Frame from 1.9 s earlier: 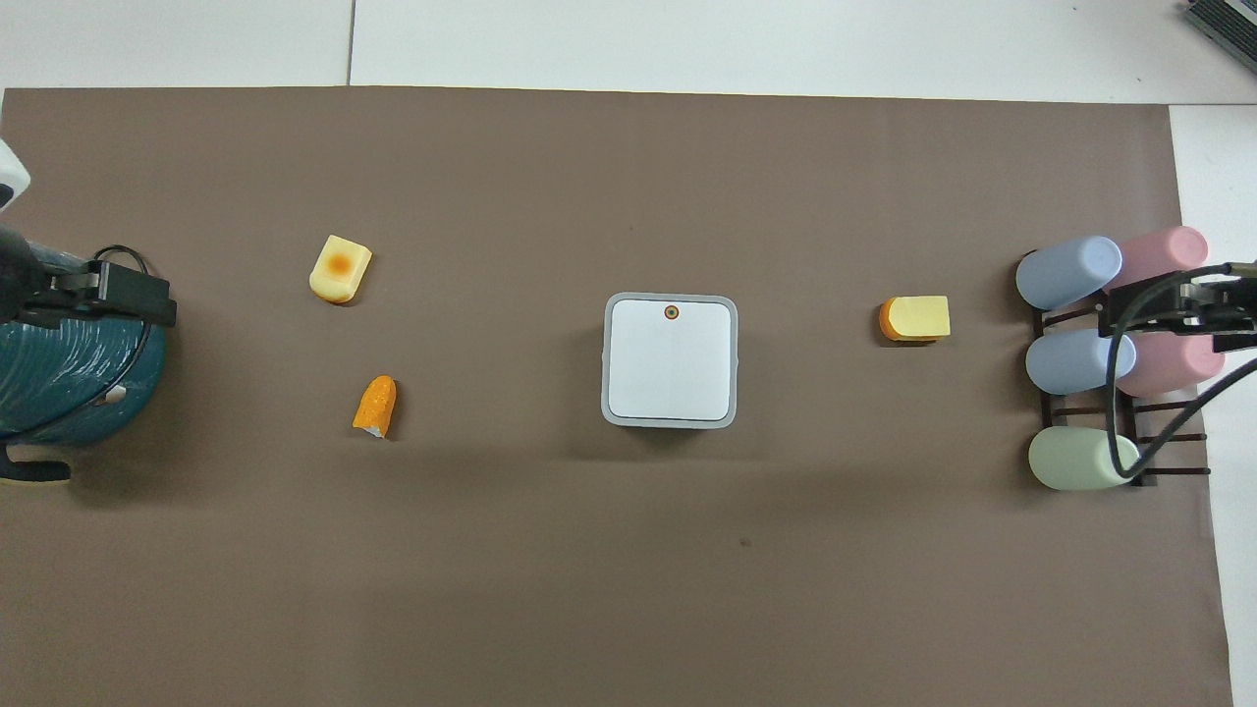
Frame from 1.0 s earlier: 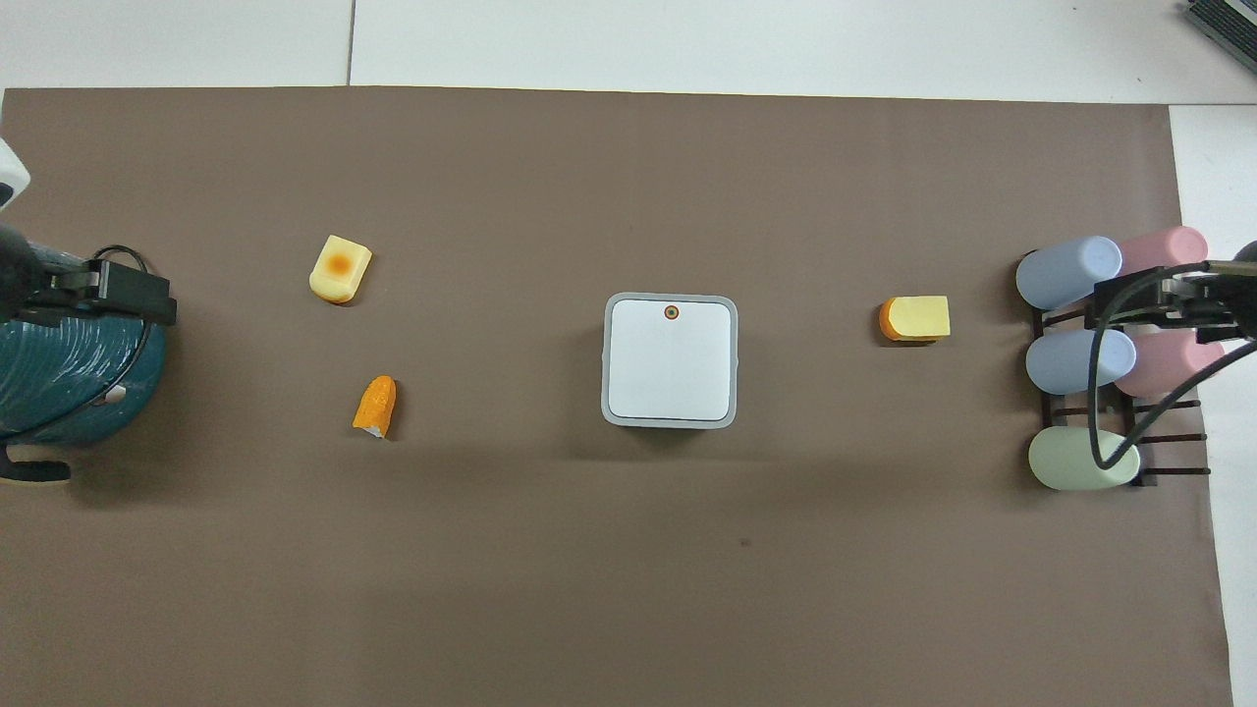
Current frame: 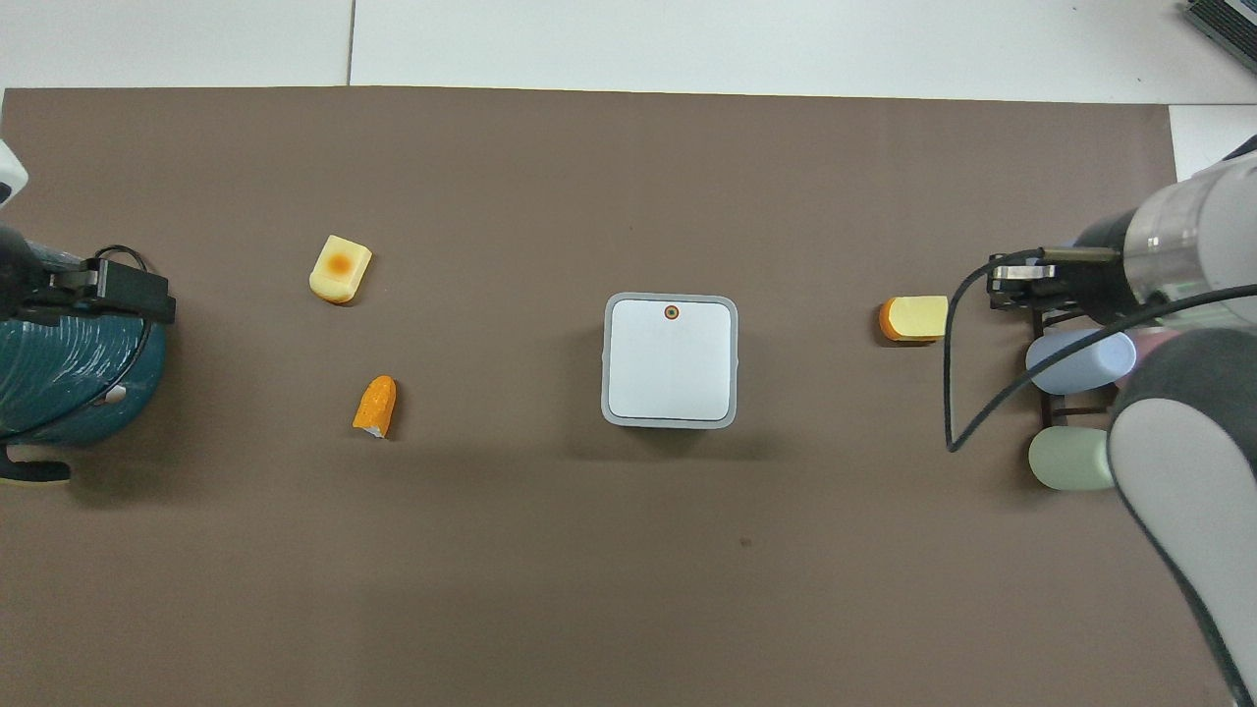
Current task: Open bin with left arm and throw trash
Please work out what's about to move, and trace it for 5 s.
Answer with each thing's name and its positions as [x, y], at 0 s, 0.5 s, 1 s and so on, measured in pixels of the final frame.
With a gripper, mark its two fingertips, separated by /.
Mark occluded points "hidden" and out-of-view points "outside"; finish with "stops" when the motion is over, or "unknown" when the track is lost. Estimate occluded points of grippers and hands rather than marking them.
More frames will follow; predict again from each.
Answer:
white bin lid: [670, 359] [670, 359] [670, 359] [670, 359] [670, 359] [670, 359] [670, 359] [670, 359] [670, 361] [671, 382] [672, 397]
robot's right gripper: [999, 297]/[998, 297] [857, 296]/[856, 296] [743, 292]/[743, 292] [681, 289]/[680, 289] [673, 317]/[672, 317] [677, 325]/[676, 325] [675, 325]/[674, 325] [675, 325]/[675, 325] [685, 325]/[683, 325] [788, 336]/[725, 332] [914, 319]/[820, 308]

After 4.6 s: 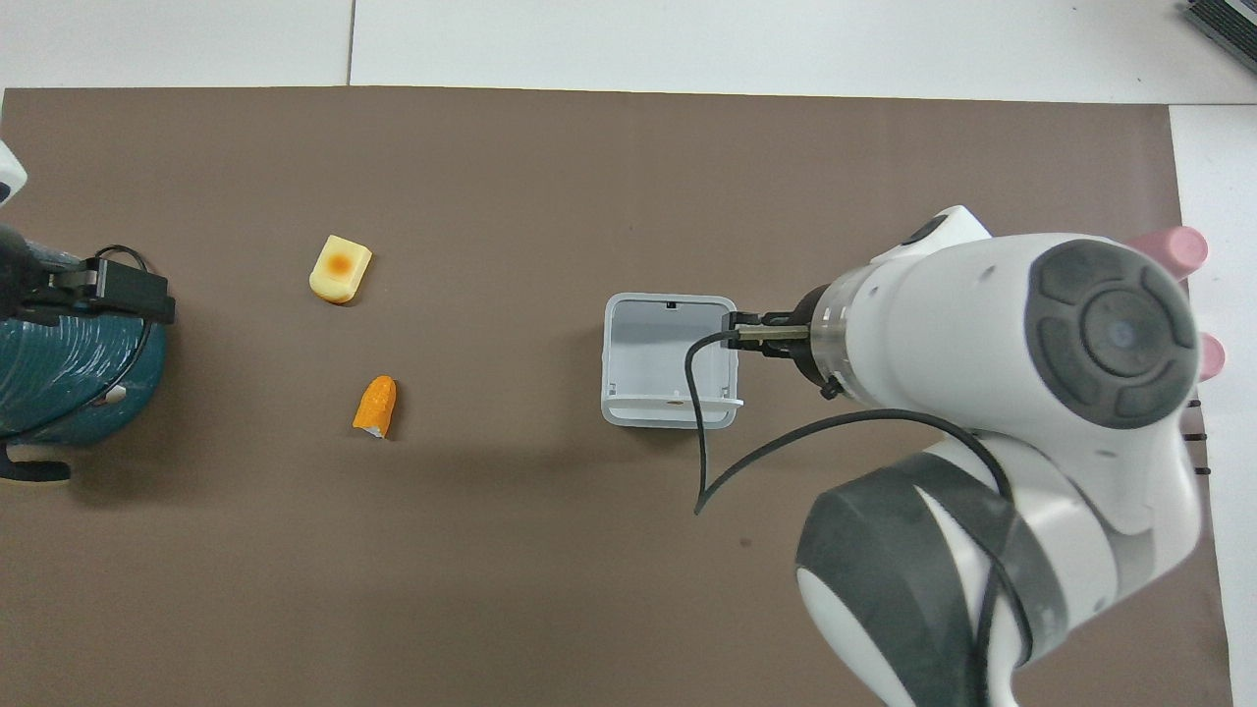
robot's left gripper: [161, 308]/[51, 311] [161, 308]/[52, 311] [161, 307]/[51, 310] [164, 305]/[55, 308] [214, 274]/[116, 278] [267, 225]/[180, 229] [311, 225]/[232, 226] [336, 224]/[263, 222] [356, 263]/[288, 256] [369, 265]/[304, 257] [364, 267]/[316, 261]
robot's right gripper: [804, 338]/[741, 333] [925, 316]/[831, 304] [1021, 304]/[927, 290] [1141, 314]/[1043, 301] [1236, 326]/[1126, 315] [1225, 323]/[1117, 312] [1179, 300]/[1077, 292] [1171, 310]/[1070, 302] [1194, 330]/[1088, 322] stops

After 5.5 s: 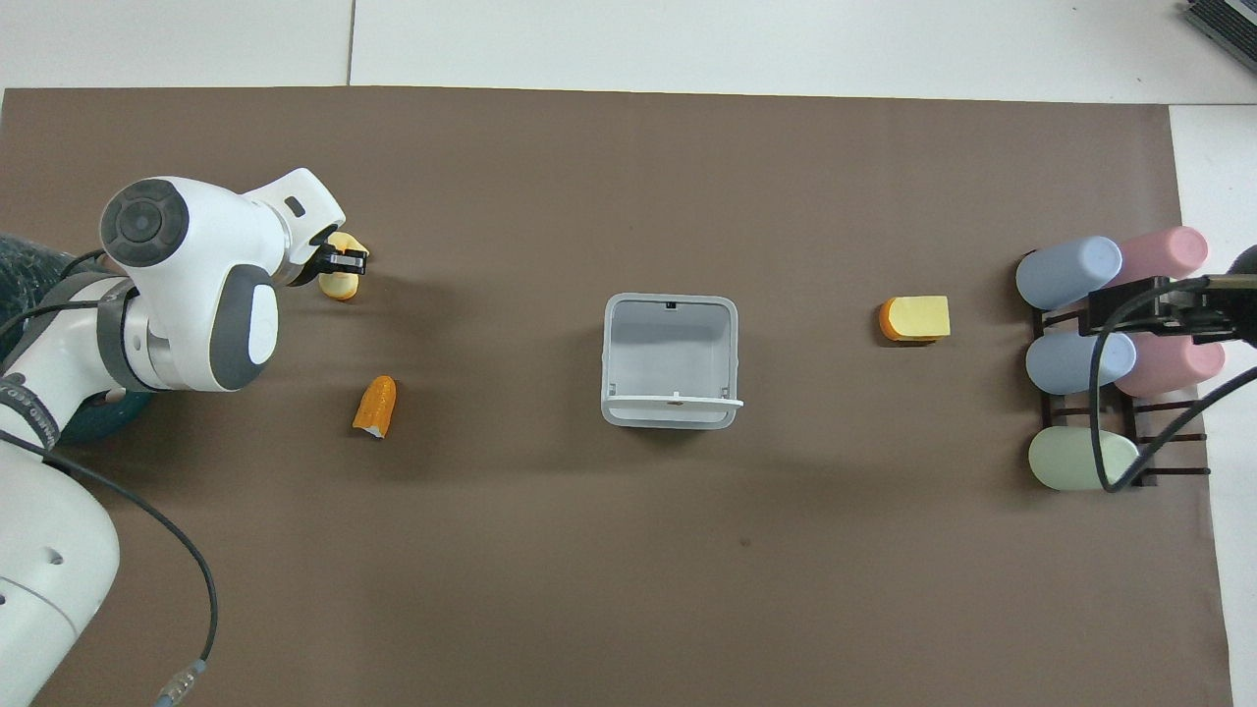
yellow bread chunk with toasted spot: [342, 267] [346, 259] [424, 241] [490, 263] [608, 321] [667, 342] [661, 353] [672, 360] stops
robot's left gripper: [344, 260]/[337, 259] [348, 224]/[341, 224] [467, 248]/[461, 249] [545, 275]/[538, 276] [624, 319]/[618, 320] [665, 326]/[657, 329] [687, 325]/[637, 338] [700, 339]/[651, 351] [612, 281]/[567, 297] [491, 280]/[444, 286] [400, 315]/[349, 313]
robot's right gripper: [1194, 331]/[1088, 323] [1194, 330]/[1088, 323] [1196, 331]/[1090, 323] [1196, 331]/[1090, 323] [1183, 325]/[1079, 318] [1162, 317]/[1062, 310] [1157, 316]/[1057, 309] [1156, 313]/[1056, 306] [1051, 261]/[962, 260] [951, 259]/[877, 262] [926, 300]/[862, 307]

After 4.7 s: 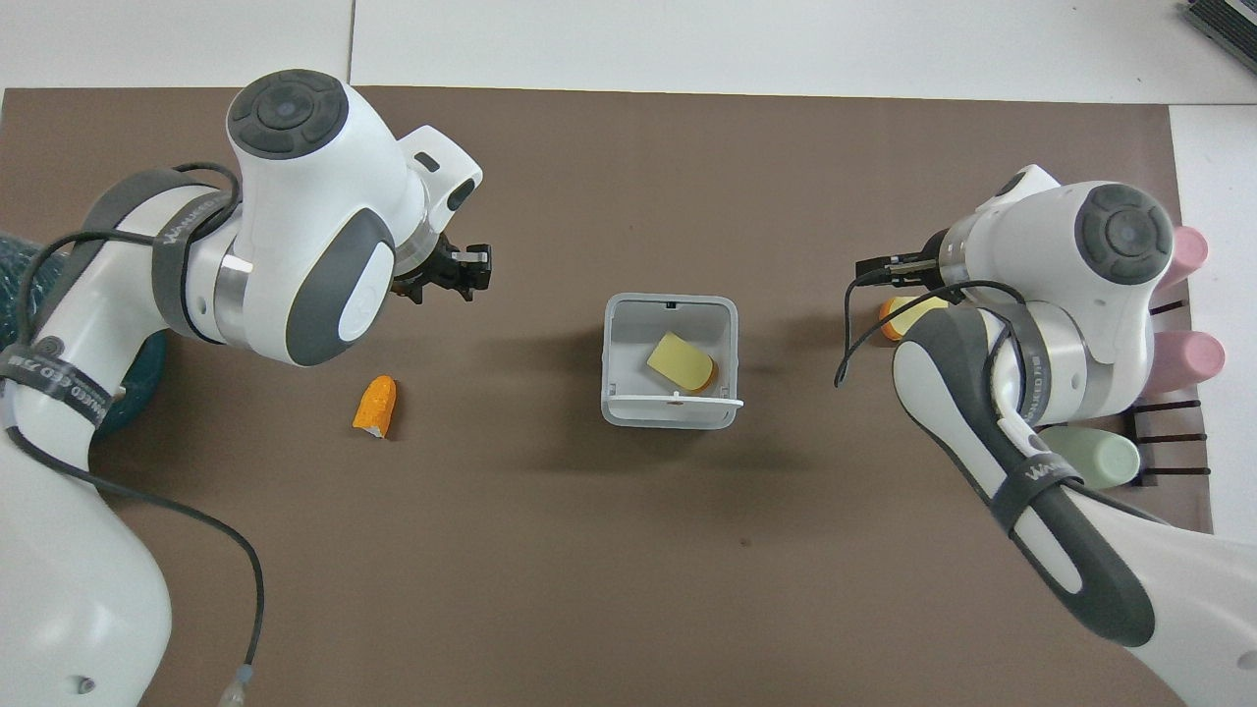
yellow bread piece with orange crust: [915, 318] [915, 318] [915, 318] [933, 308] [873, 313] [752, 340] [706, 351] [643, 363] [629, 367] stops
small orange food scrap: [375, 405] [375, 405] [375, 405] [375, 405] [378, 406] [382, 403] [380, 389] [382, 332] [490, 338] [595, 347] [657, 348]
robot's left gripper: [447, 297]/[400, 298] [394, 335]/[335, 330] [395, 364]/[324, 356] [404, 393]/[335, 383] [404, 412]/[356, 404] [394, 409]/[367, 405] [383, 371]/[354, 367] [385, 331]/[354, 328] [504, 337]/[472, 339] [608, 331]/[575, 335] [662, 335]/[631, 340]
robot's right gripper: [932, 279]/[862, 284] [923, 306]/[869, 313] [899, 311]/[892, 312] [923, 295]/[920, 295] [829, 301]/[825, 301] [731, 326]/[727, 325] [694, 334]/[684, 331] [726, 342]/[654, 324] [856, 262]/[773, 253] [999, 253]/[905, 242] [1105, 290]/[1003, 270]

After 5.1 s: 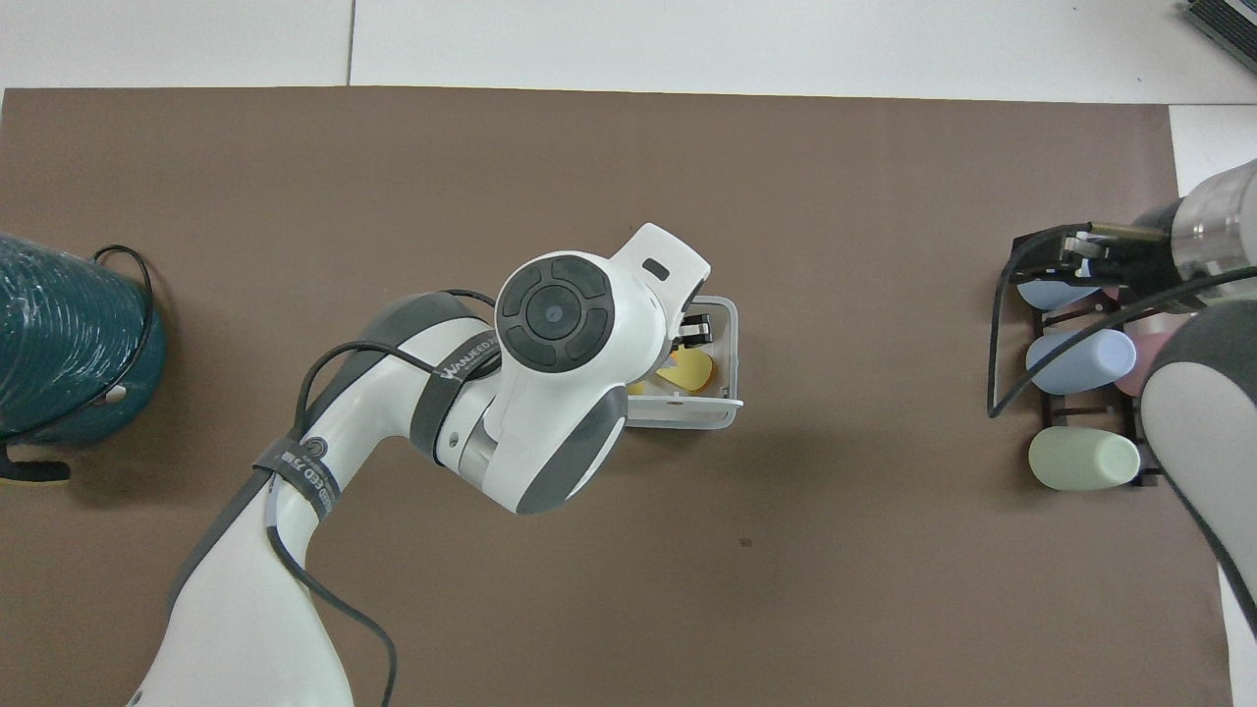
small orange food scrap: [668, 348] [688, 366] [692, 375] [673, 379] [653, 400] stops
robot's left gripper: [669, 336]/[639, 341] [689, 350]/[658, 354] [702, 349]/[638, 355] [660, 313]/[595, 324] [508, 259]/[440, 271] [279, 259]/[198, 260] [169, 301]/[68, 298] [180, 298]/[70, 295] [153, 298]/[47, 297] [161, 285]/[45, 283] [167, 285]/[50, 283]
robot's right gripper: [1118, 292]/[1017, 272] [1202, 302]/[1094, 287] [1229, 312]/[1117, 296] [1222, 312]/[1110, 297] [1223, 312]/[1111, 297] [1214, 312]/[1102, 298] [1219, 312]/[1108, 298] [1220, 312]/[1109, 298] [1213, 312]/[1102, 298] stops

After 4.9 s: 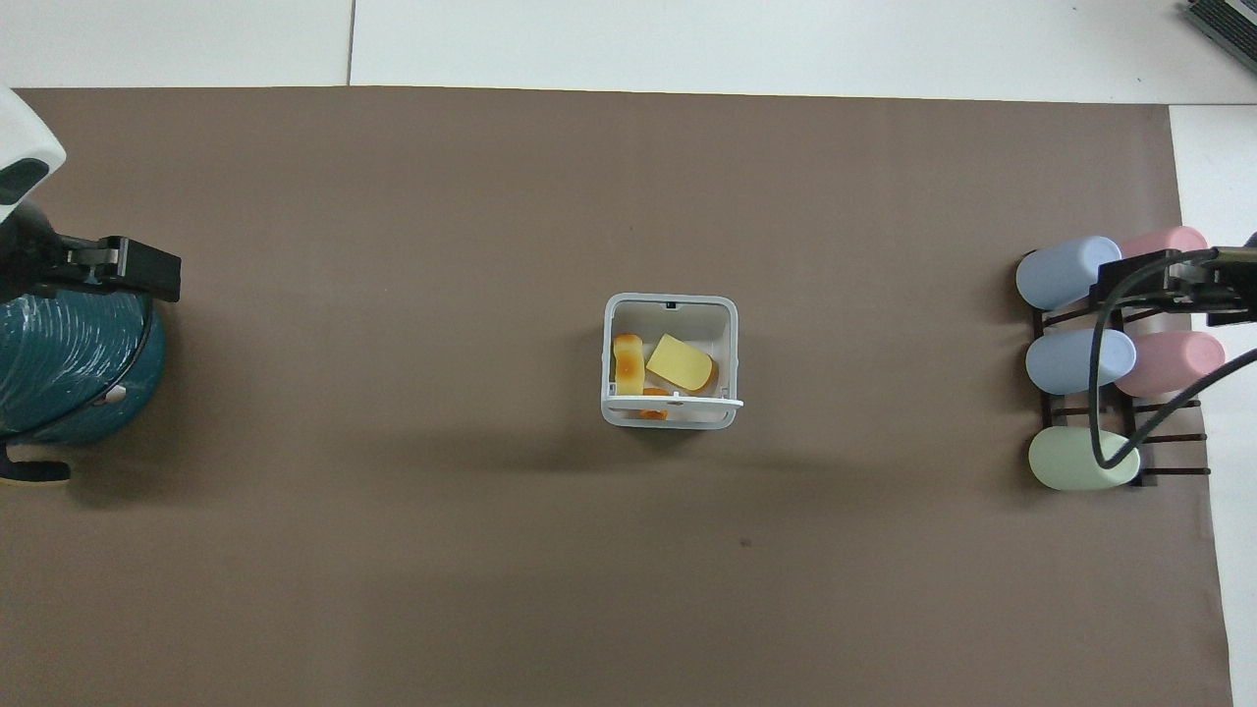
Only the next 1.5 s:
robot's left gripper: [167, 285]/[49, 283] [187, 287]/[75, 285] [190, 293]/[79, 289] [189, 298]/[79, 295]

